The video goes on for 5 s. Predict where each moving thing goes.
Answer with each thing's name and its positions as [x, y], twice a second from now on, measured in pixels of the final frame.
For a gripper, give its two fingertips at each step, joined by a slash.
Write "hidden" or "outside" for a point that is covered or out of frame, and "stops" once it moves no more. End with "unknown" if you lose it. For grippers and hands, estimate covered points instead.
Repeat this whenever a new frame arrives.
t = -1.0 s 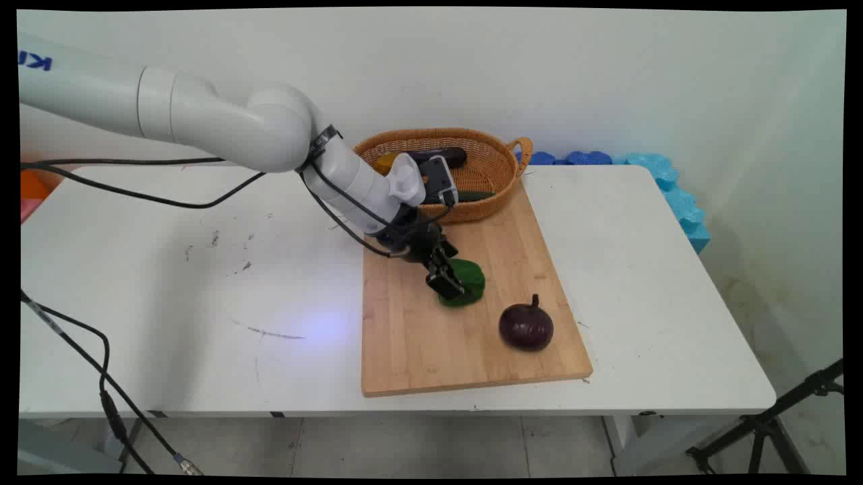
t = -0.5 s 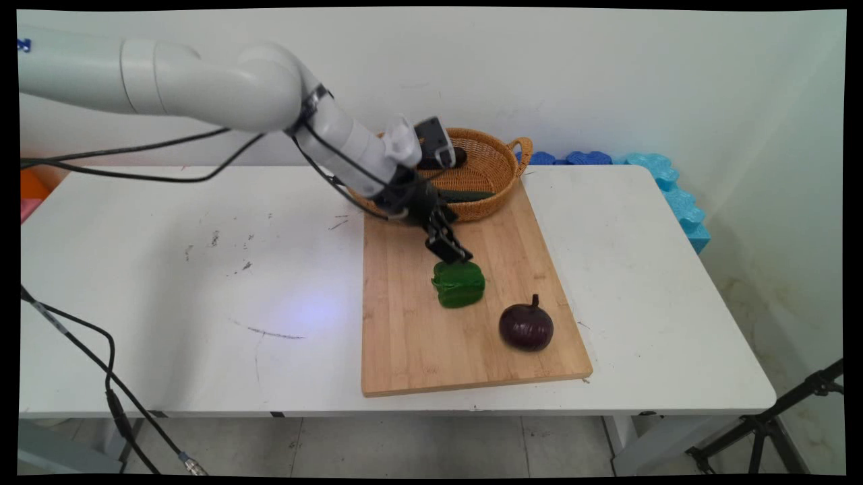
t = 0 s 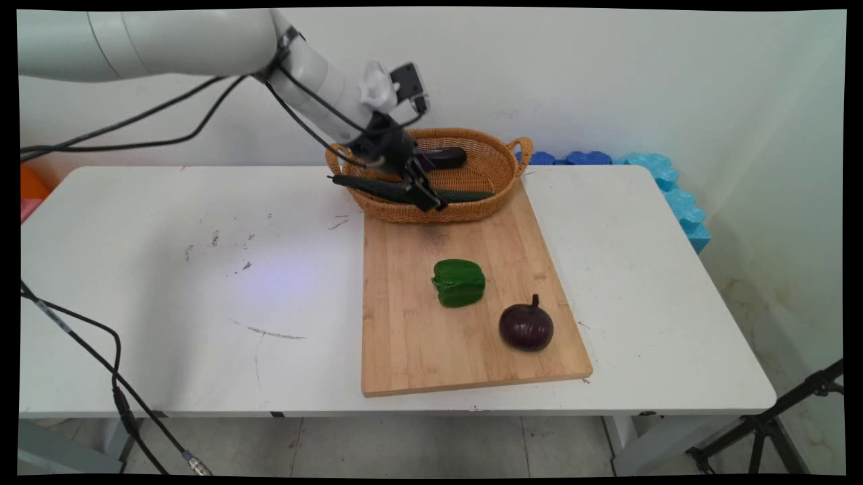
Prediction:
yellow-brown potato: [395, 167] [395, 167] [395, 167] [395, 167] [395, 167] [397, 166] [401, 161] [403, 149] [402, 156] [402, 196] [402, 252]
black robot gripper: [438, 209]/[433, 168] [410, 174]/[406, 136] [394, 158]/[388, 124] [389, 161]/[383, 132] [391, 170]/[386, 143] [394, 173]/[390, 148] [395, 169]/[392, 148] [396, 159]/[393, 138] [394, 167]/[389, 144] [392, 208]/[387, 183] [392, 265]/[386, 239]

